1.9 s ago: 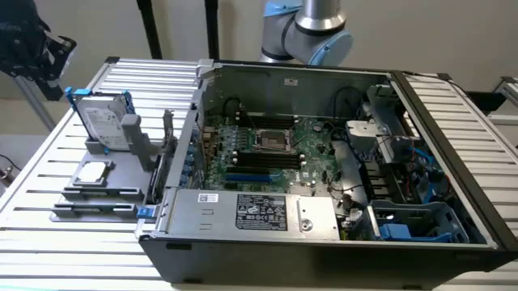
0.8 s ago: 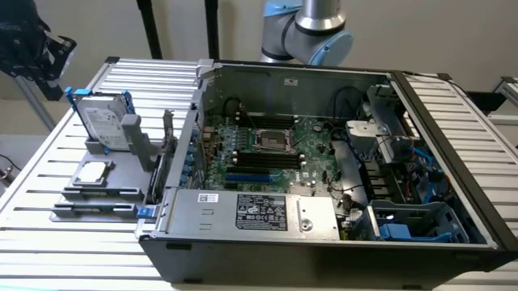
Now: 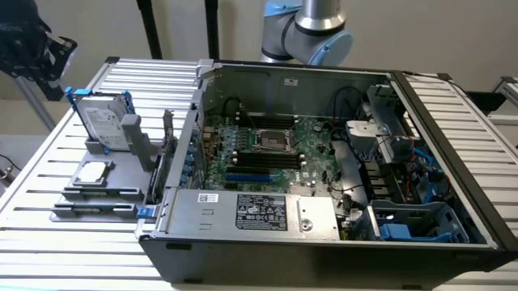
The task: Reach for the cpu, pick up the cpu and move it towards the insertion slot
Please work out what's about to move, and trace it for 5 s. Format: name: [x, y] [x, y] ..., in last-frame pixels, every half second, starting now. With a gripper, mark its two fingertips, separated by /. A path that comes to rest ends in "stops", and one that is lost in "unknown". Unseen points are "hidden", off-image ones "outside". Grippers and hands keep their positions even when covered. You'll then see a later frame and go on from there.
gripper: [63, 106]/[63, 106] [65, 105]/[65, 105] [62, 106]/[61, 106] [58, 108]/[58, 108] [57, 109]/[56, 109] [63, 110]/[50, 109] [69, 110]/[44, 109] [74, 112]/[39, 109] [77, 115]/[42, 113] [79, 119]/[45, 117] [81, 123]/[47, 121]

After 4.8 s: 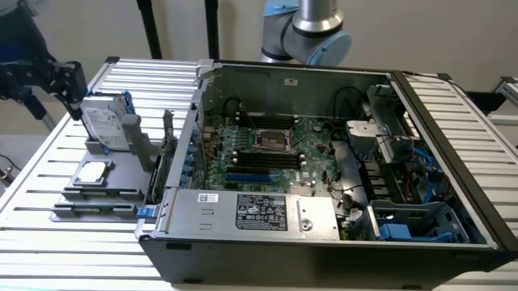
gripper: [80, 121]/[46, 119] [82, 125]/[49, 123] [84, 128]/[51, 126] [86, 131]/[53, 130] [87, 135]/[55, 133] [89, 138]/[58, 137] [91, 141]/[60, 140] [93, 144]/[62, 143] [94, 147]/[64, 146] [96, 150]/[66, 149] [97, 153]/[68, 151]

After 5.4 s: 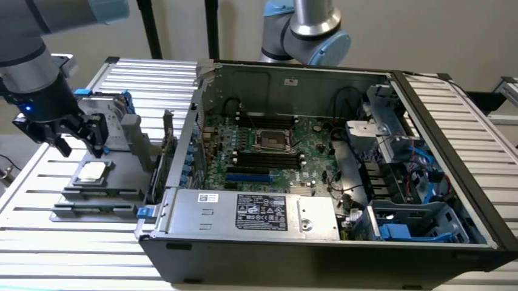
gripper: [98, 155]/[69, 154] [99, 158]/[70, 157] [100, 161]/[72, 160] [101, 163]/[72, 162] [103, 165]/[71, 163] [105, 167]/[73, 166] stops

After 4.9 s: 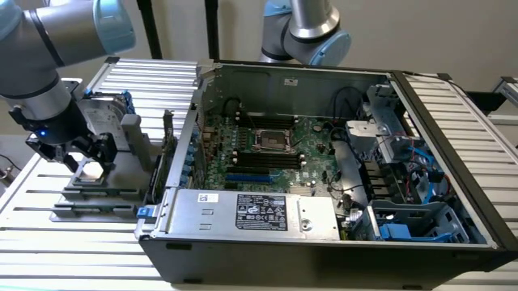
square silver CPU: [91, 171] [91, 171] [91, 171] [91, 171] [91, 171] [91, 170] [90, 169] [89, 168] [86, 163] [82, 156] [77, 149]
gripper: [106, 169]/[75, 168] [107, 170]/[76, 169] [107, 170]/[76, 169] [107, 170]/[76, 169] [106, 171]/[79, 170] [105, 171]/[80, 170] [104, 171]/[81, 170] [103, 170]/[81, 169] [100, 165]/[77, 165] [97, 159]/[73, 159] [93, 153]/[68, 152]

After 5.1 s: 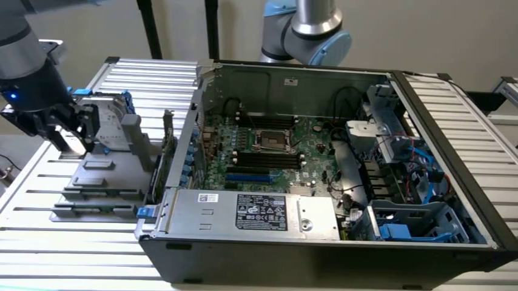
square silver CPU: [76, 148] [75, 140] [78, 132] [88, 126] [97, 119] [107, 113] [119, 108] [131, 105] [144, 103] [158, 101] [172, 99]
gripper: [92, 152]/[67, 151] [90, 146]/[64, 145] [93, 139]/[67, 138] [101, 132]/[73, 131] [112, 126]/[84, 124] [124, 121]/[96, 119] [136, 117]/[108, 116] [149, 115]/[121, 114] [162, 113]/[134, 112] [175, 112]/[147, 110] [188, 111]/[160, 109]

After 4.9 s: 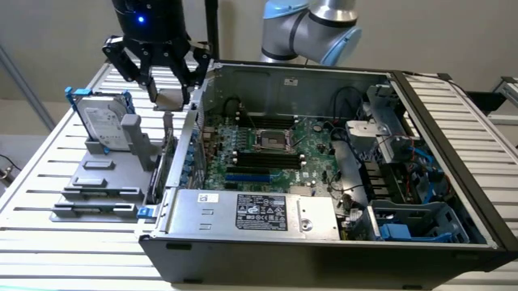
square silver CPU: [169, 99] [184, 99] [198, 100] [213, 100] [226, 100] [235, 97] [244, 94] [253, 91] [260, 88] [265, 86] [269, 85]
gripper: [185, 111]/[158, 109] [198, 111]/[171, 109] [212, 111]/[185, 109] [226, 112]/[199, 110] [239, 113]/[213, 111] [252, 112]/[226, 110] [260, 109]/[235, 107] [265, 104]/[241, 102] [270, 100]/[246, 98] [274, 97]/[250, 96] [279, 97]/[255, 95]

